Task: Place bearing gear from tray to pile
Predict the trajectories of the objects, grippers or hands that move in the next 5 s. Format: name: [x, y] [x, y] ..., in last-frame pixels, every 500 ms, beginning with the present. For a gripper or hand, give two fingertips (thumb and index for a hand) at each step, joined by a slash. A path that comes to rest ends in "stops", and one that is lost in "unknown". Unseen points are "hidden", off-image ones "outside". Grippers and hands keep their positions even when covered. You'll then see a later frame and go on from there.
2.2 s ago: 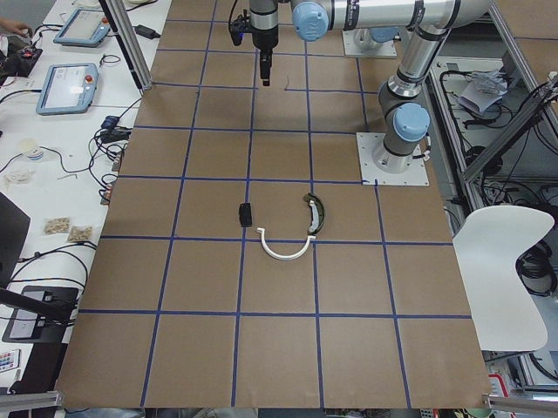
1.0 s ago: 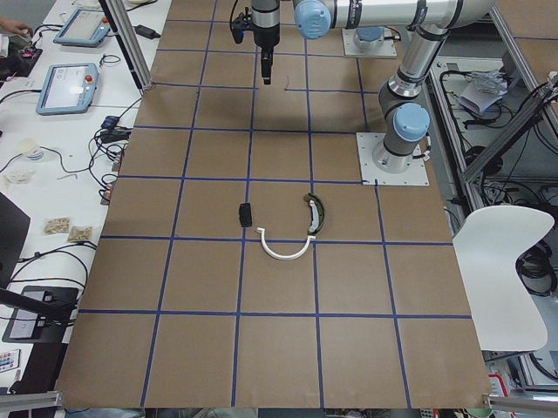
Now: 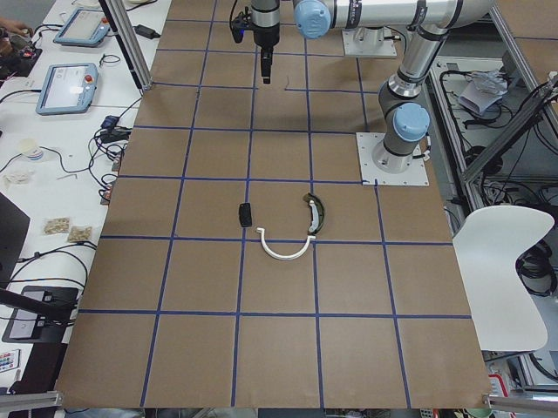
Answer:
robot's left gripper: [268, 84]/[269, 67] [267, 85]/[269, 67] [267, 85]/[269, 68] [268, 85]/[269, 67] [268, 85]/[269, 67] [267, 84]/[269, 67] [267, 86]/[269, 68] [265, 85]/[267, 68] [262, 94]/[264, 77] [258, 102]/[260, 84] [258, 98]/[261, 81]
robot's right gripper: outside outside outside outside outside outside [271, 13]/[271, 9] [264, 59]/[265, 55] [265, 73]/[265, 70] [258, 53]/[260, 45] [266, 9]/outside

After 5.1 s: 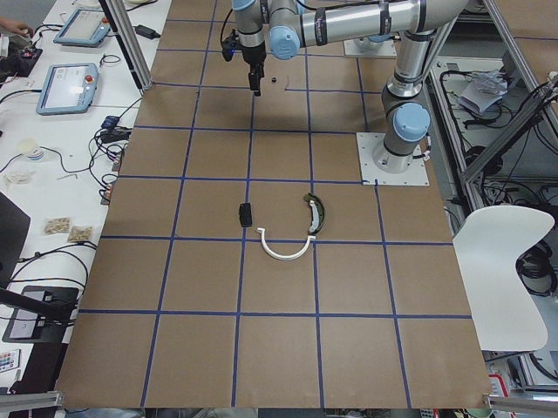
small black bearing gear: [274, 79] [274, 79] [274, 79] [274, 79] [274, 79] [274, 79] [260, 88] [243, 100] [236, 127] [251, 187] [262, 205]
small black bearing gear: hidden hidden hidden hidden hidden hidden hidden hidden hidden [277, 12] [268, 39]
robot's left gripper: [258, 95]/[262, 78] [262, 84]/[266, 67] [270, 81]/[276, 67] [271, 84]/[277, 70] [272, 87]/[278, 74] [273, 87]/[277, 79] [272, 82]/[273, 79] [246, 89]/[248, 85] [231, 128]/[233, 123] [253, 190]/[254, 184] [271, 219]/[271, 213]
robot's right gripper: [268, 2]/outside outside outside outside outside outside outside outside outside [279, 14]/[279, 11] [264, 61]/[264, 58]

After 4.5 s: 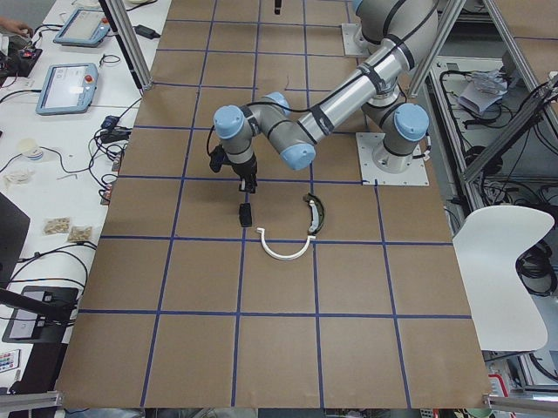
small black bearing gear: [252, 190] [262, 206] [272, 221] stops
small black bearing gear: [277, 12] [268, 40] [259, 68] [258, 87] stops
robot's left gripper: [254, 193]/[255, 187] [271, 220]/[272, 214] [273, 223]/[274, 217] [274, 223]/[274, 217] [273, 225]/[275, 205] [247, 174]/[249, 153] [239, 116]/[243, 99] [248, 93]/[253, 78] [254, 92]/[260, 78] [254, 94]/[260, 80] [257, 95]/[263, 81]
robot's right gripper: [278, 16]/[278, 13] [263, 63]/[264, 59] [260, 69]/[261, 65] [261, 53]/[263, 41] [263, 21]/[265, 9] [268, 2]/outside outside outside outside outside outside

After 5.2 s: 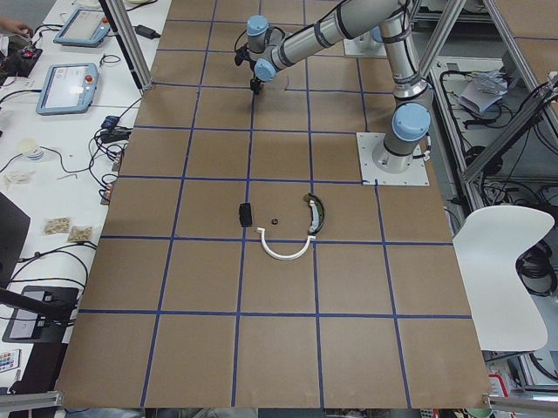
small black bearing gear: [258, 87] [254, 88] [251, 91] [253, 130] [255, 169] [259, 198] [266, 208] [271, 214] stops
robot's left gripper: [257, 95]/[263, 82] [258, 91]/[260, 87] [249, 93]/[251, 89] [232, 125]/[234, 121] [243, 175]/[245, 170] [265, 204]/[266, 199] [270, 213]/[271, 207] [272, 215]/[272, 209] [274, 217]/[274, 211] [274, 220]/[275, 209] [270, 219]/[272, 197]

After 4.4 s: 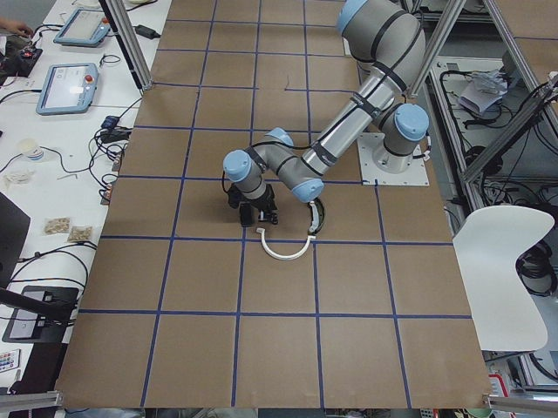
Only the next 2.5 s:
human hand: [26, 36]/[32, 33] [25, 37]/[31, 35] [23, 39]/[31, 37] [22, 41]/[30, 39] [20, 46]/[28, 44] [19, 51]/[26, 50]
robot's left gripper: [274, 218]/[275, 211] [272, 222]/[274, 201] [256, 186]/[257, 165] [245, 123]/[248, 104] [254, 84]/[258, 68] [264, 82]/[268, 65]

